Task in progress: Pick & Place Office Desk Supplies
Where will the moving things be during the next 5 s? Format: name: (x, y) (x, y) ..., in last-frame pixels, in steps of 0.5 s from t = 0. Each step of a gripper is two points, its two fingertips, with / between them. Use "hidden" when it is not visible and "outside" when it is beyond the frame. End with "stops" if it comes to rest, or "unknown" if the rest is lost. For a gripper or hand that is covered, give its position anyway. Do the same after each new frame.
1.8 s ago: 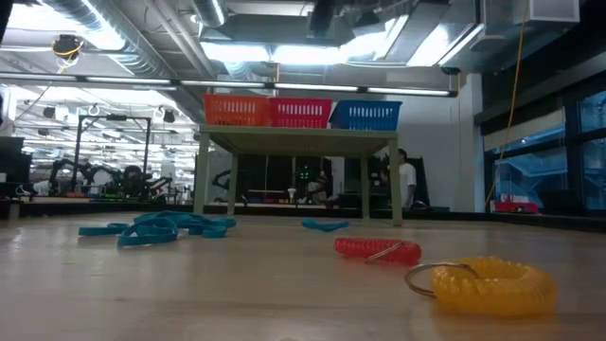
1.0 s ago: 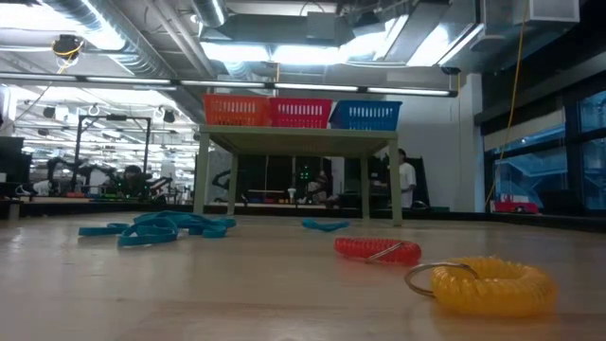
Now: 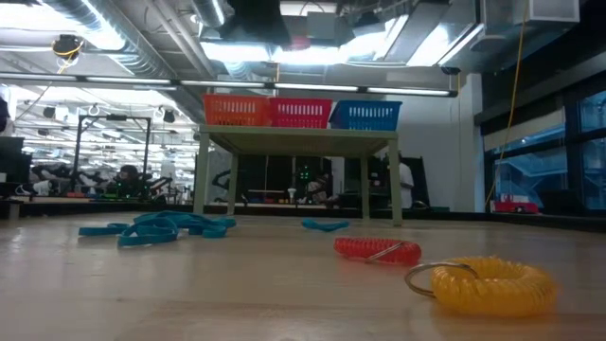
red coil keychain: (298, 43) (306, 78) hidden hidden hidden hidden hidden hidden hidden hidden hidden
robot's left gripper: (289, 45)/(291, 44) (299, 76)/(301, 75) (300, 107)/(301, 106) (294, 113)/(301, 108) (318, 37)/(327, 25) (320, 24)/(332, 8) (337, 133)/(354, 110) (368, 175)/(392, 158) (371, 181)/(370, 175) (370, 229)/(363, 235) (356, 270)/(341, 286)

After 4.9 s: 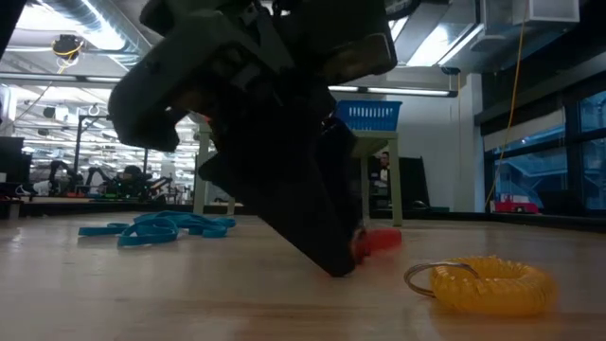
red coil keychain: (366, 244) (380, 249) (409, 202) (422, 87) (354, 66) (309, 90) hidden hidden hidden hidden hidden
robot's left gripper: (360, 258)/(344, 272) (350, 286)/(350, 292) (425, 209)/(428, 207) (434, 70)/(435, 68) (353, 63)/(354, 62) (311, 89)/(312, 88) (301, 100)/(303, 98) (301, 97)/(312, 90) (353, 39)/(360, 18) (370, 0)/outside outside

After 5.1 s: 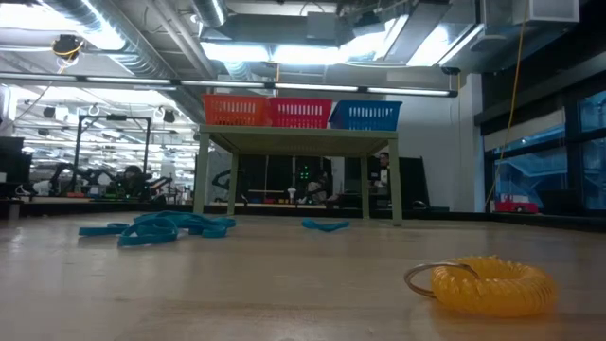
yellow coil keychain: (490, 286) (490, 286) (490, 286) (490, 286) (446, 288) (468, 280) (489, 272) hidden hidden hidden hidden
robot's left gripper: outside (389, 114)/(429, 78) (385, 159)/(436, 122) (444, 219)/(520, 217) (386, 260)/(440, 277) (393, 269)/(434, 285) (418, 272)/(425, 273) (470, 185)/(476, 183) outside outside outside

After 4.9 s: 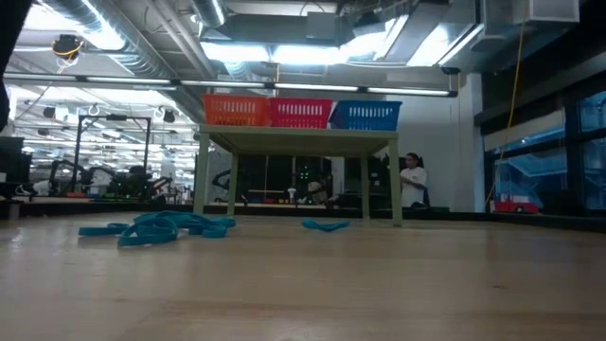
yellow coil keychain: hidden hidden (299, 5) (299, 24) (300, 55) (299, 84) hidden hidden hidden hidden hidden
robot's left gripper: outside outside outside (302, 56)/(303, 55) (295, 76)/(296, 74) (290, 84)/(294, 81) (291, 79)/(301, 65) outside outside outside outside

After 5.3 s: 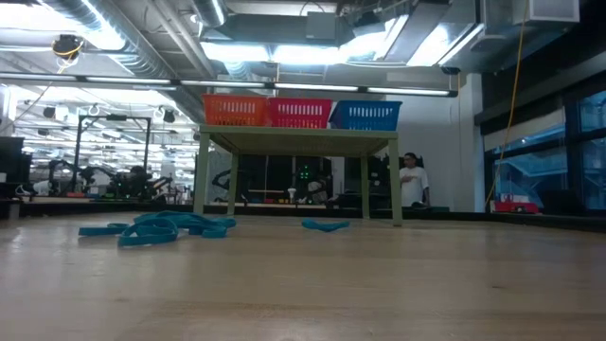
robot's left gripper: outside outside outside outside outside outside outside (161, 54)/(161, 23) (161, 57)/(162, 31) (164, 47)/(164, 23) (166, 42)/(165, 17)
robot's right gripper: outside outside outside outside/(470, 3) outside/(452, 25) outside (373, 63)/(387, 82) (354, 144)/(368, 152) (314, 167)/(331, 172) (310, 226)/(330, 228) (309, 225)/(324, 227)

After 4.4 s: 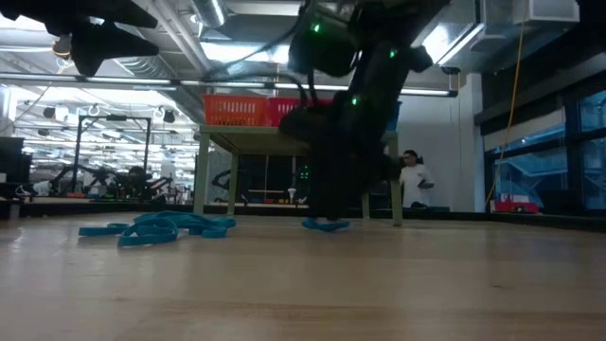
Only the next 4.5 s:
teal rubber band: (325, 225) (318, 224) (310, 224) (303, 223) stops
robot's left gripper: (163, 52)/(163, 28) (166, 42)/(165, 17) (166, 42)/(164, 17) (166, 41)/(165, 15) stops
robot's right gripper: (310, 217)/(329, 220) (307, 224)/(326, 227) (310, 223)/(311, 223) (280, 205)/(280, 205) (238, 105)/(239, 106) (255, 149)/(281, 163) (258, 189)/(284, 197) (262, 188)/(291, 195) (250, 189)/(281, 199) (294, 213)/(300, 206)

